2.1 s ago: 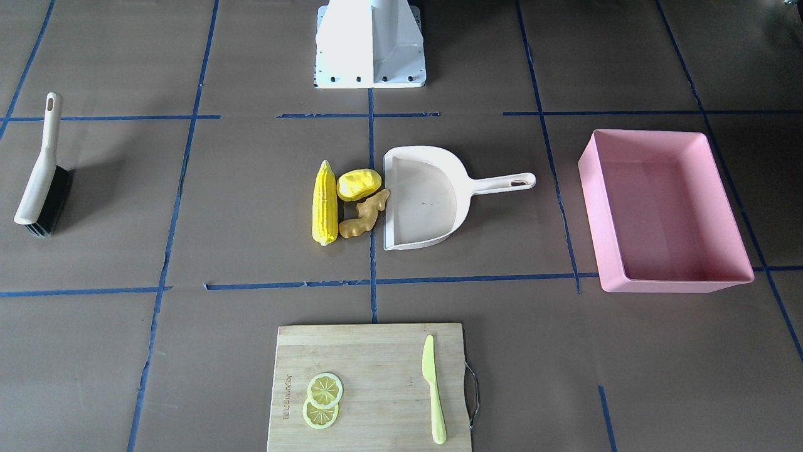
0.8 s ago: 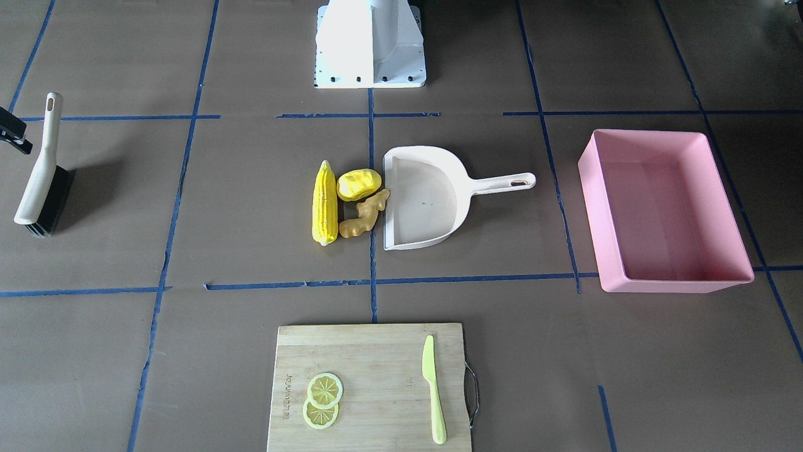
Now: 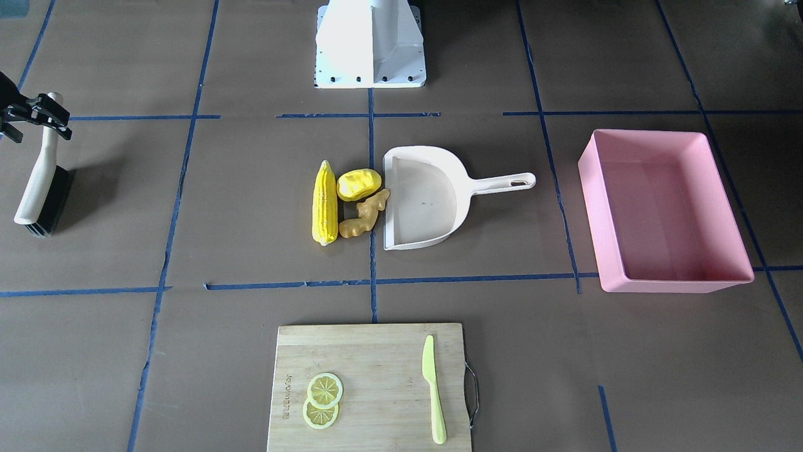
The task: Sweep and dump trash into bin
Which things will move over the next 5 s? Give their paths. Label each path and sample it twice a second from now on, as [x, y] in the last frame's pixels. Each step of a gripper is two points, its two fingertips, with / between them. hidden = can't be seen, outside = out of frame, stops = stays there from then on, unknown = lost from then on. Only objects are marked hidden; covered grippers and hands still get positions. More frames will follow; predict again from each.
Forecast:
robot's left gripper: outside outside outside outside outside outside/[781, 159] [713, 190]/[666, 151] [573, 189]/[546, 144] [514, 191]/[499, 148] [495, 198]/[483, 158] [486, 211]/[476, 172]
robot's right gripper: [87, 142]/[45, 144] [91, 144]/[54, 146] [84, 148]/[61, 149] [81, 148]/[69, 148] stops

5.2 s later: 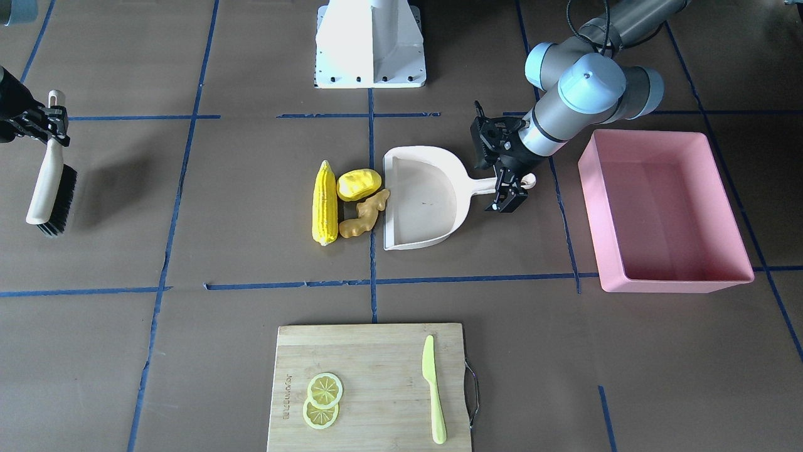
white hand brush with black bristles: [51, 176] [51, 176] [51, 176] [51, 176] [51, 176] [51, 176] [55, 176] [86, 175] [116, 175] [148, 174] [195, 161]
robot's left gripper: [483, 212]/[474, 173] [472, 206]/[465, 168] [471, 205]/[464, 170] [467, 199]/[464, 181] [469, 199]/[465, 186] [472, 202]/[469, 188] [467, 201]/[464, 188] stops
robot's right gripper: [86, 147]/[75, 148] [86, 147]/[74, 148] [86, 147]/[75, 148] [86, 147]/[74, 148] [86, 147]/[74, 148] [86, 147]/[74, 148] [86, 147]/[74, 147] [89, 144]/[78, 144] [110, 145]/[98, 145] [171, 142]/[159, 143] [222, 129]/[210, 130]

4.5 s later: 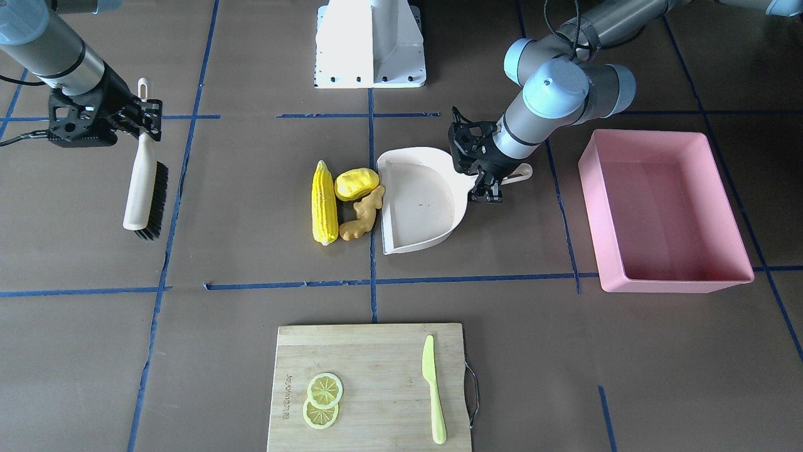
white hand brush with black bristles: [146, 175] [193, 162] [239, 150] [261, 158] [282, 167] [299, 173] [314, 176] [333, 182] [353, 184] [374, 174] [380, 170]
yellow corn cob: [325, 205] [325, 205] [325, 205] [325, 205] [325, 205] [328, 206] [336, 207] [357, 209] [377, 209] [397, 207] [404, 206]
yellow potato: [356, 185] [356, 185] [356, 185] [356, 185] [356, 185] [360, 183] [367, 180] [378, 174] [392, 169] [417, 170] [425, 171]
brown ginger root: [364, 215] [364, 215] [364, 215] [364, 215] [364, 215] [366, 215] [371, 215] [388, 214] [406, 213] [428, 213] [435, 212]
robot's right gripper: [169, 142]/[156, 143] [221, 130]/[209, 131] [257, 121]/[245, 122] [285, 132]/[274, 132] [300, 140]/[289, 140] [313, 141]/[301, 141] [328, 145]/[317, 146] [342, 151]/[331, 152] [364, 153]/[353, 154] [385, 142]/[374, 144] [398, 141]/[387, 142]

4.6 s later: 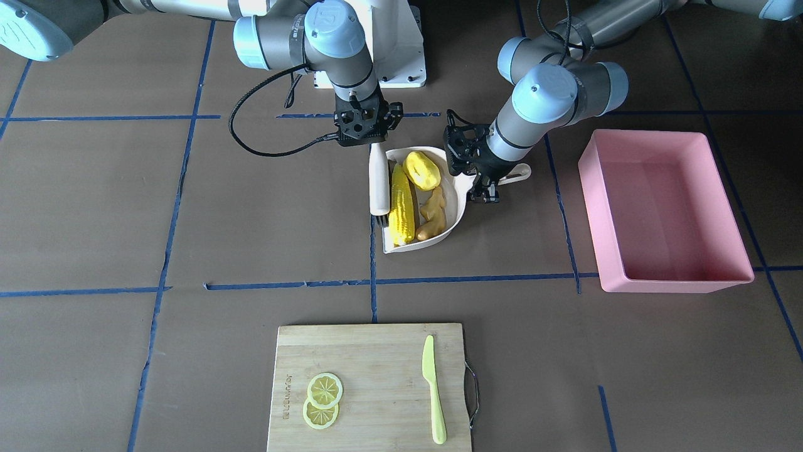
white hand brush with black bristles: [379, 172] [381, 170] [382, 168] [384, 166] [364, 171] [342, 178] [325, 182] [318, 183] stops
white dustpan: [432, 196] [432, 196] [432, 196] [432, 196] [431, 196] [431, 196] [429, 197] [456, 197] [506, 197] [597, 202] [693, 208]
yellow corn cob: [401, 206] [405, 206] [408, 205] [411, 205] [411, 205] [409, 206] [407, 207] [433, 207] [484, 207] [573, 212] [668, 217]
yellow potato: [423, 171] [426, 171] [429, 171] [431, 171] [431, 173] [429, 175] [427, 176] [452, 174] [500, 170] [587, 176] [679, 183]
brown ginger root: [433, 213] [436, 212] [439, 211] [441, 210] [441, 209] [441, 209] [440, 209] [469, 210] [522, 210] [615, 213] [713, 217]
robot's left gripper: [465, 202]/[463, 189] [465, 202]/[462, 189] [465, 202]/[462, 189] [466, 202]/[463, 189] [465, 202]/[463, 188] [465, 201]/[462, 188] [462, 201]/[458, 187] [475, 202]/[470, 188] [536, 197]/[529, 182] [638, 202]/[629, 187] [731, 203]/[721, 188]
robot's right gripper: [389, 141]/[379, 143] [400, 140]/[389, 141] [406, 136]/[395, 138] [397, 138]/[386, 139] [381, 133]/[369, 134] [359, 146]/[348, 146] [336, 153]/[324, 153] stops

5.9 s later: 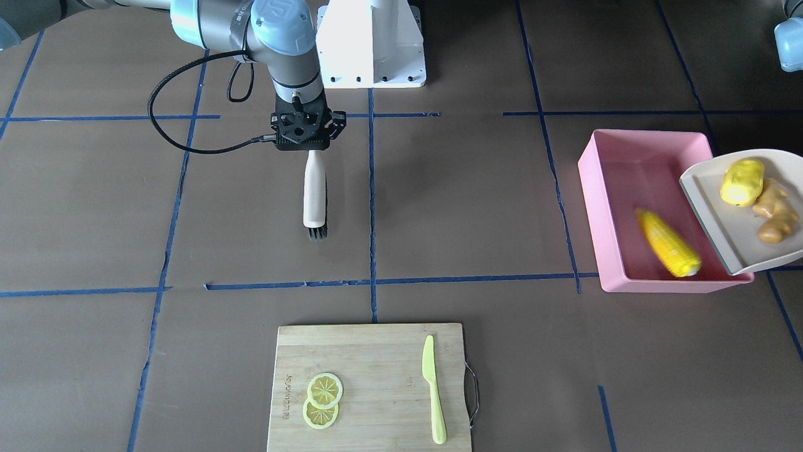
white dustpan: [760, 207] [785, 203] [779, 200] [751, 199] [670, 195] [557, 189] [479, 183] [434, 183] [423, 186] stops
yellow corn cob: [668, 244] [635, 231] [621, 227] stops
yellow potato: [741, 182] [663, 184] [627, 180] [621, 173] stops
brown ginger root: [774, 211] [694, 240] [663, 251] stops
robot's left gripper: outside outside outside outside [739, 198]/[729, 182] [595, 193]/[589, 178] [502, 187]/[499, 173] [461, 193]/[459, 180] [454, 194]/[452, 180] [461, 201]/[454, 165] [489, 180]/[476, 140]

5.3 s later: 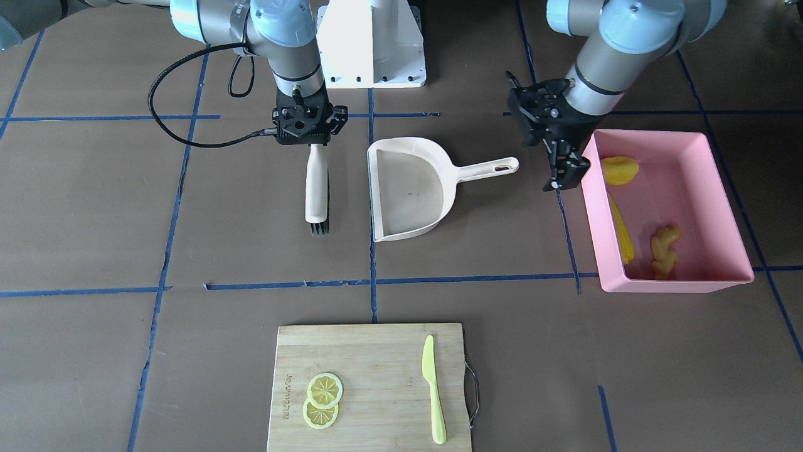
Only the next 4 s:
white hand brush with black bristles: [317, 177] [316, 178] [315, 178] [307, 180] [270, 190] [187, 206] [95, 214] [52, 203] [9, 192]
robot's left gripper: [546, 194]/[526, 153] [718, 217]/[676, 181] outside outside outside outside outside stops
robot's right gripper: [330, 147]/[318, 147] [328, 148]/[317, 148] [328, 147]/[316, 148] [328, 148]/[316, 148] [304, 153]/[292, 154] [215, 174]/[202, 175] [87, 178]/[73, 181] [44, 155]/[31, 156] [42, 162]/[30, 162]

